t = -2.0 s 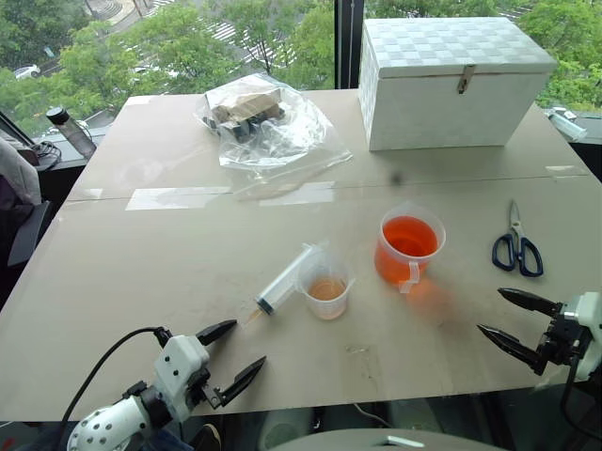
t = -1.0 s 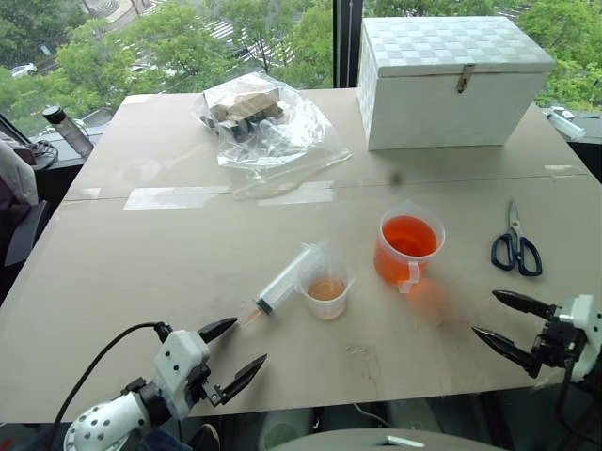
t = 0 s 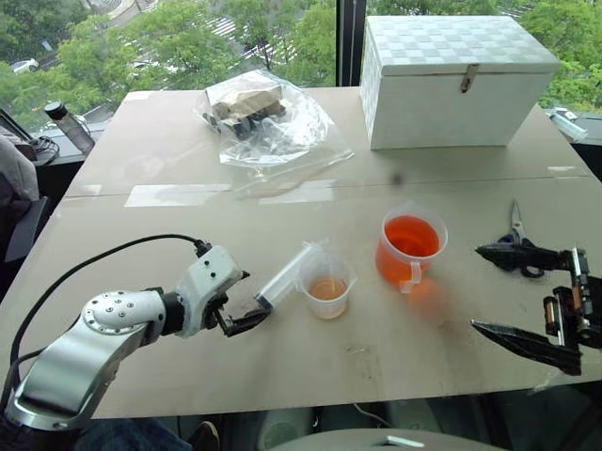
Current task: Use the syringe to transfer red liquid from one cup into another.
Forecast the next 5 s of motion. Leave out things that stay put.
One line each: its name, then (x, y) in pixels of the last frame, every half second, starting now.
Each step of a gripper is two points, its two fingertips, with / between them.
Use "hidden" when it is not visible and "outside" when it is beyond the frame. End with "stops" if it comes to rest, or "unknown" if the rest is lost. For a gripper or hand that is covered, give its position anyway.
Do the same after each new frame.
large clear plastic syringe: (287, 281) (287, 281) (285, 280) (267, 276) (215, 277) (215, 275) (215, 275) (224, 261) (265, 189) (306, 118) (370, 109)
left gripper: (250, 274)/(269, 314) (259, 281)/(281, 313) (272, 273)/(294, 300) (254, 278)/(274, 291) (205, 281)/(230, 290) (215, 258)/(243, 271) (224, 246)/(244, 262) (232, 229)/(250, 244) (273, 159)/(290, 172) (313, 88)/(329, 100) (378, 83)/(394, 101)
right gripper: (474, 249)/(470, 321) (453, 221)/(450, 299) (449, 220)/(444, 296) (443, 216)/(439, 291) (427, 201)/(428, 274) (425, 195)/(421, 263) (423, 197)/(414, 262) (428, 193)/(417, 257) (454, 158)/(438, 210) (480, 122)/(459, 164) (511, 89)/(483, 122)

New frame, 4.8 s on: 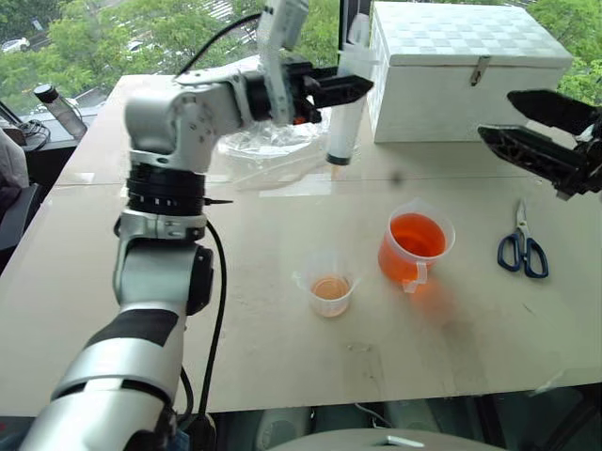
large clear plastic syringe: (350, 97) (401, 128) (452, 159) (457, 164) (458, 167) (454, 168) (451, 173) (448, 173) (449, 170) (451, 165) (463, 156)
left gripper: (357, 70)/(373, 85) (408, 103)/(424, 125) (459, 137)/(475, 166) (464, 141)/(479, 171) (465, 145)/(481, 174) (461, 147)/(476, 175) (457, 153)/(473, 180) (453, 153)/(469, 181) (452, 154)/(468, 181) (451, 156)/(467, 181) (463, 147)/(478, 175)
right gripper: (507, 95)/(478, 129) (517, 81)/(491, 111) (527, 67)/(503, 94) (504, 91)/(486, 114) (495, 105)/(482, 122) (489, 115)/(482, 120) (482, 122)/(476, 127) (478, 120)/(473, 126) (482, 113)/(476, 119) (486, 104)/(480, 111) (505, 129)/(497, 138)

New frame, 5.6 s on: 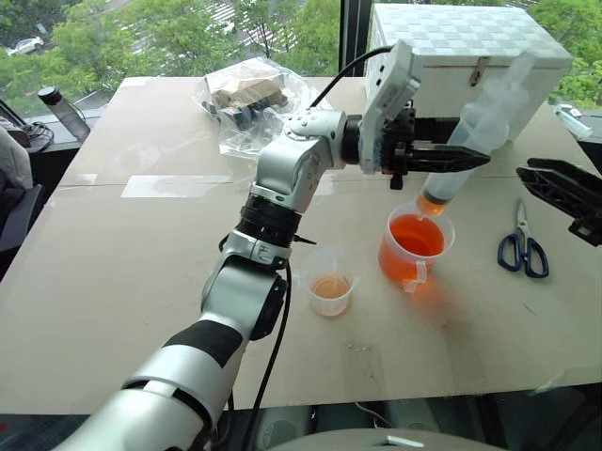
large clear plastic syringe: (476, 137) (422, 106) (377, 163) (362, 191) (359, 199) (359, 205) (357, 213) (356, 218) (358, 209) (298, 171) (231, 246)
left gripper: (475, 127)/(491, 158) (423, 94)/(442, 127) (376, 151)/(393, 180) (363, 179)/(378, 208) (362, 187)/(376, 216) (363, 191)/(377, 220) (364, 194)/(378, 221) (364, 195)/(378, 222) (365, 184)/(379, 213) (306, 148)/(322, 169) (238, 208)/(258, 224)
right gripper: (528, 161)/(516, 169) (524, 148)/(512, 156) (489, 97)/(482, 110) (431, 111)/(424, 127) (388, 121)/(385, 145) (368, 135)/(376, 155) (366, 153)/(376, 167) (364, 163)/(375, 177) (381, 161)/(369, 173) (452, 166)/(449, 174) (471, 220)/(458, 233)

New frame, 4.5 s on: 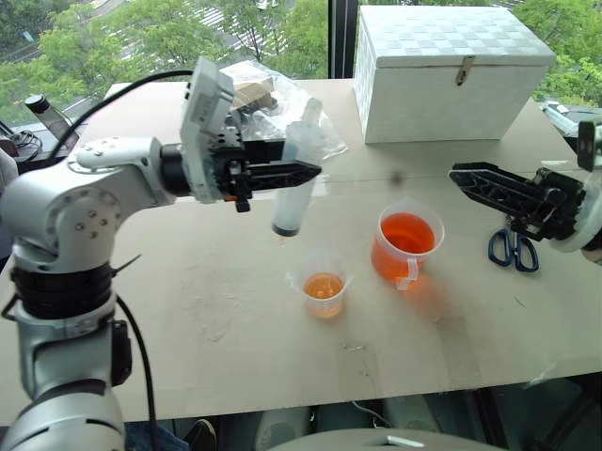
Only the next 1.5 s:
large clear plastic syringe: (298, 171) (231, 246) stops
left gripper: (306, 148)/(322, 169) (238, 208)/(258, 224) (229, 201)/(258, 226) (240, 282)/(264, 320)
right gripper: (452, 166)/(449, 174) (471, 220)/(458, 233) (518, 276)/(495, 301) (500, 296)/(477, 327)

